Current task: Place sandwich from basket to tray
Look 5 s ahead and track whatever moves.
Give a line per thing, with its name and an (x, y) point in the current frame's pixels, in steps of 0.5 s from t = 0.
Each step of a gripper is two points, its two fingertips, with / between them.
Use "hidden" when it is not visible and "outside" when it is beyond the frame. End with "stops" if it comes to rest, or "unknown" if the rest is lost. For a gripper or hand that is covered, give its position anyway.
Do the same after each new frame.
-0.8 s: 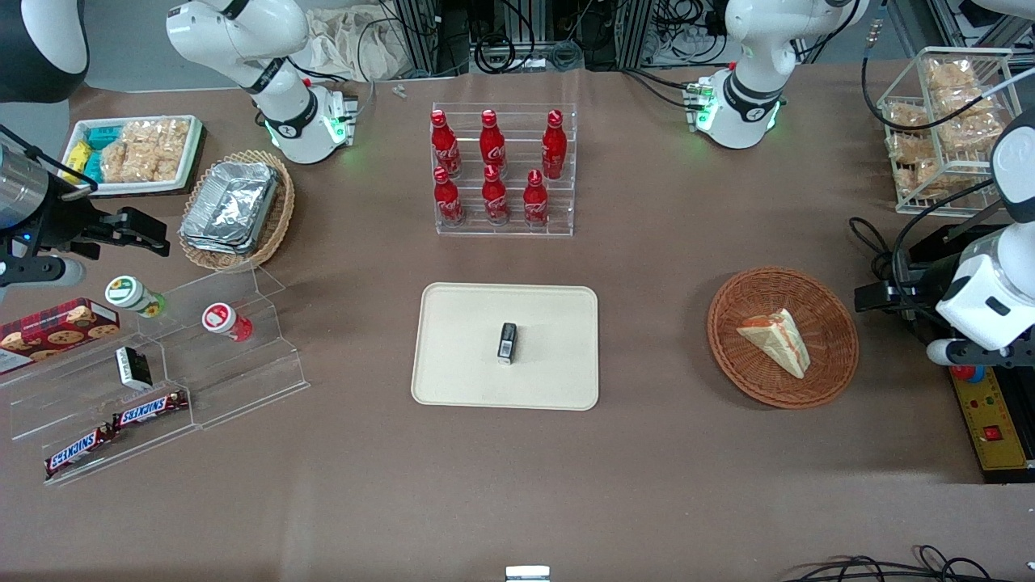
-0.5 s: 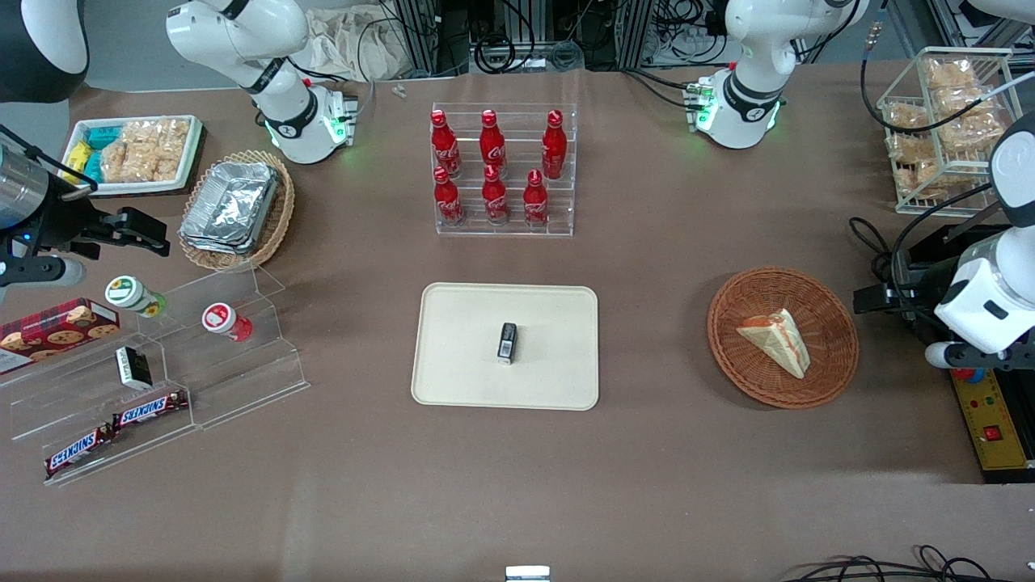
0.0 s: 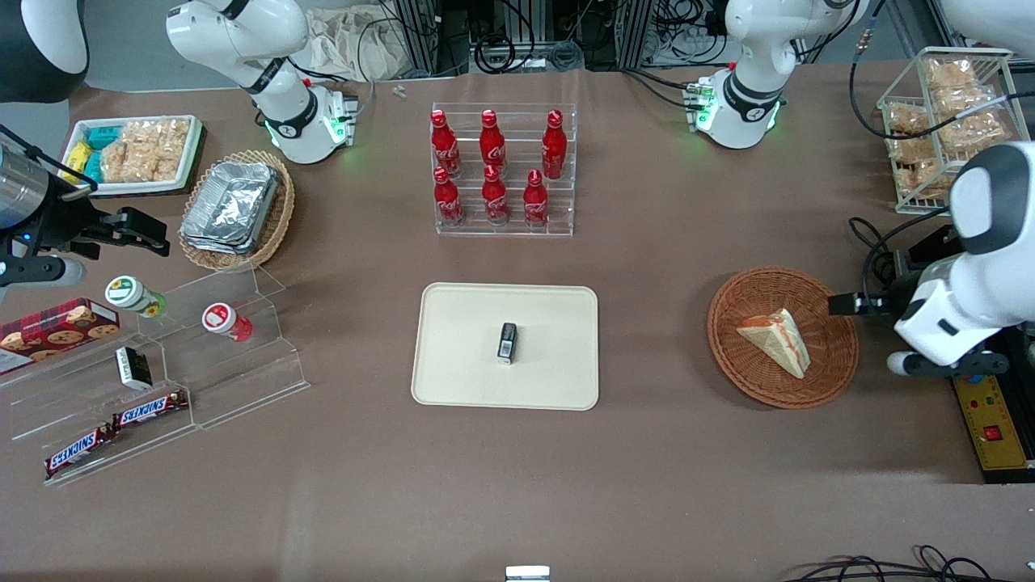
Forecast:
triangular sandwich: (778, 341) (778, 341) (778, 341) (778, 341) (778, 341) (778, 341) (777, 339) (769, 327) (762, 315) (755, 304) hidden
right gripper: (830, 297)/(830, 312) (801, 319)/(794, 340) (779, 334)/(766, 360) (777, 333)/(765, 359) (781, 334)/(770, 360) (780, 333)/(769, 358) (778, 329)/(767, 353) (771, 316)/(761, 338) (763, 303)/(756, 324) (750, 292)/(743, 312) (682, 306)/(676, 326)

